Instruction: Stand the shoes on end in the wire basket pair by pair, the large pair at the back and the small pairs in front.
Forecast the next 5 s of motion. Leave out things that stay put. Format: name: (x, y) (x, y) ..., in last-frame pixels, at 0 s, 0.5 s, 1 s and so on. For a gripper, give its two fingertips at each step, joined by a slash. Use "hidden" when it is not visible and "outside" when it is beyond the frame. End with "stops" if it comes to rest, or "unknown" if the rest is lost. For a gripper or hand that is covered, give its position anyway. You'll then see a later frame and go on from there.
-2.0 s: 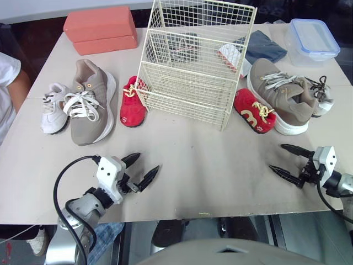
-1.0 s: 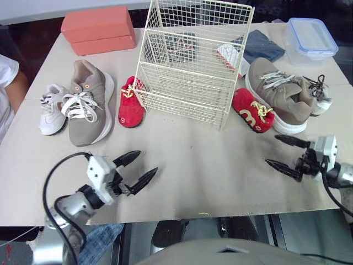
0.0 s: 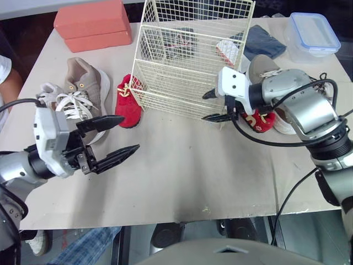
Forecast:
cream wire basket: (190, 59) (176, 60) (176, 62) (180, 65) (182, 67) (185, 68) (182, 68) stops
large beige sneaker: (279, 94) (275, 93) (276, 93) (277, 93) (279, 94) (280, 94) (278, 94) (276, 93) (277, 88) (280, 75) (237, 83)
left gripper: (125, 118)/(140, 145) (124, 115)/(140, 142) (123, 117)/(139, 144) (126, 115)/(141, 143) (133, 110)/(146, 141) (139, 105)/(151, 138) (165, 101)/(175, 138) (170, 98)/(180, 136) (173, 100)/(182, 138) (170, 93)/(177, 134) (136, 66)/(145, 112)
right gripper: (202, 98)/(201, 119) (206, 106)/(206, 111) (205, 109)/(205, 114) (210, 111)/(209, 118) (231, 94)/(224, 111) (252, 76)/(239, 104) (307, 92)/(284, 109) (316, 100)/(294, 109) (312, 99)/(301, 101) (318, 85)/(310, 88) (294, 81)/(290, 90)

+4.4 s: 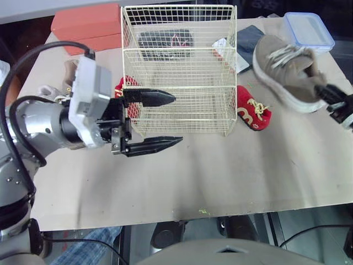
large beige sneaker: (289, 73) (246, 81) (202, 90) (183, 112) (183, 125) (182, 131) (184, 124) (192, 94) (199, 65) (206, 38) (212, 17)
left gripper: (176, 98)/(183, 138) (142, 72)/(151, 117) (108, 45)/(119, 95) (128, 70)/(132, 115) (166, 103)/(164, 141) (173, 108)/(176, 135) (171, 97)/(179, 112) (174, 71)/(185, 82) (177, 44)/(191, 51) (169, 30)/(185, 38) (143, 32)/(161, 50)
right gripper: (323, 86)/(314, 87) (299, 82)/(294, 90) (275, 79)/(273, 92) (249, 96)/(252, 107) (234, 107)/(240, 115) (233, 105)/(240, 113) (236, 92)/(240, 102) (237, 65)/(234, 74) (239, 38)/(228, 46) (240, 18)/(227, 23) (242, 8)/(233, 10)

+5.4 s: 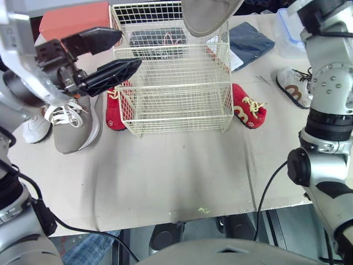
cream wire basket: (173, 67) (174, 67) (177, 67) (182, 67) (180, 66) (180, 66) (181, 66) (180, 66) (177, 66) stops
large beige sneaker: (216, 0) (207, 9) (204, 21) (210, 34) (209, 34) (210, 34) (211, 34) (210, 34) (207, 34) stops
large beige sneaker: (77, 108) (78, 107) (80, 105) (83, 103) (81, 105) (81, 104) (82, 103) (81, 104) (79, 105) (65, 100) (42, 44)
left gripper: (122, 34)/(142, 60) (124, 39)/(142, 64) (124, 42)/(142, 65) (121, 41)/(140, 64) (119, 41)/(139, 64) (85, 62)/(106, 74) (43, 88)/(64, 88) (47, 92)/(65, 90) (62, 93)/(69, 94) (46, 88)/(50, 90) outside
right gripper: (243, 0)/(237, 0) (233, 0)/(228, 0) (230, 7)/(223, 10) (237, 21)/(226, 31) (250, 21)/(228, 42) (233, 20)/(215, 58) (208, 20)/(197, 74) (196, 20)/(186, 78) (191, 19)/(181, 77) (188, 15)/(178, 74) (185, 3)/(166, 42)

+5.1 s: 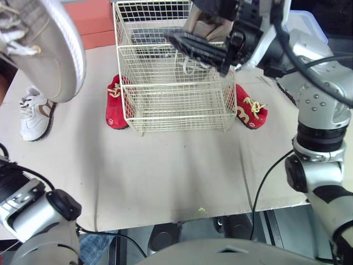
large beige sneaker: (37, 30) (112, 15) (166, 23) (178, 28) (184, 33) (189, 36) (189, 35) (190, 34) (183, 26) (170, 14) (158, 2)
left gripper: outside (76, 0)/(80, 1) (140, 0)/(145, 0) (144, 0)/(151, 2) (127, 0)/(140, 9) (116, 1)/(133, 17) (130, 9)/(145, 24) (143, 16)/(156, 30) (140, 15)/(150, 26) (125, 8)/(133, 14) (111, 1)/(116, 2)
right gripper: (185, 0)/(163, 34) (187, 0)/(165, 0) (197, 0)/(180, 0) (204, 0)/(195, 1) (215, 2)/(202, 7) (223, 3)/(208, 11) (221, 1)/(208, 6) (219, 0)/(207, 2) (227, 2)/(216, 9) (242, 6)/(231, 24) (257, 10)/(246, 39)

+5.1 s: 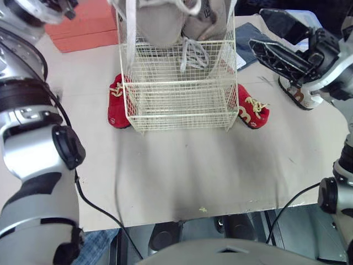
large beige sneaker: (207, 33) (208, 33) (209, 33) (208, 33) (207, 33) (208, 33) (209, 33) (210, 33) (213, 32) (213, 34) (214, 37)
large beige sneaker: (156, 0) (145, 0) (138, 1) (143, 8) (151, 31) (152, 31) (153, 31) (155, 31) (156, 30) (156, 33) (157, 37)
left gripper: (108, 0)/(113, 0) (104, 0)/(110, 0) (103, 0)/(108, 0) (108, 3)/(115, 7) (117, 13)/(131, 32) (108, 0)/(124, 19) (127, 0)/(146, 0) (137, 0)/(152, 0) (133, 0)/(141, 0) (127, 4)/(134, 5) (138, 23)/(148, 28)
right gripper: (260, 11)/(249, 42) (262, 9)/(246, 44) (265, 6)/(244, 46) (266, 3)/(243, 45) (265, 8)/(243, 47) (270, 26)/(248, 61) (270, 27)/(249, 60) (271, 25)/(249, 59) (270, 24)/(249, 58) (269, 22)/(248, 57) (268, 20)/(247, 54)

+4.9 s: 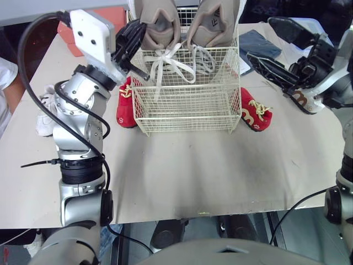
small red shoe: (254, 109) (254, 109) (255, 110) (253, 109) (253, 109) (259, 108) (263, 114) stops
left gripper: (139, 20)/(146, 24) (134, 34)/(153, 44) (151, 60)/(165, 93) (173, 98)/(178, 132) (180, 91)/(186, 128) (189, 90)/(194, 128) (192, 93)/(195, 132) (191, 98)/(193, 136) (189, 102)/(190, 139) stops
right gripper: (268, 20)/(247, 54) (268, 20)/(247, 55) (282, 86)/(261, 105) (271, 112)/(252, 126) (264, 113)/(261, 119) (271, 112)/(268, 116) (276, 118)/(263, 129) (279, 116)/(265, 127) (282, 113)/(268, 124) (285, 119)/(270, 129) (284, 121)/(269, 130)

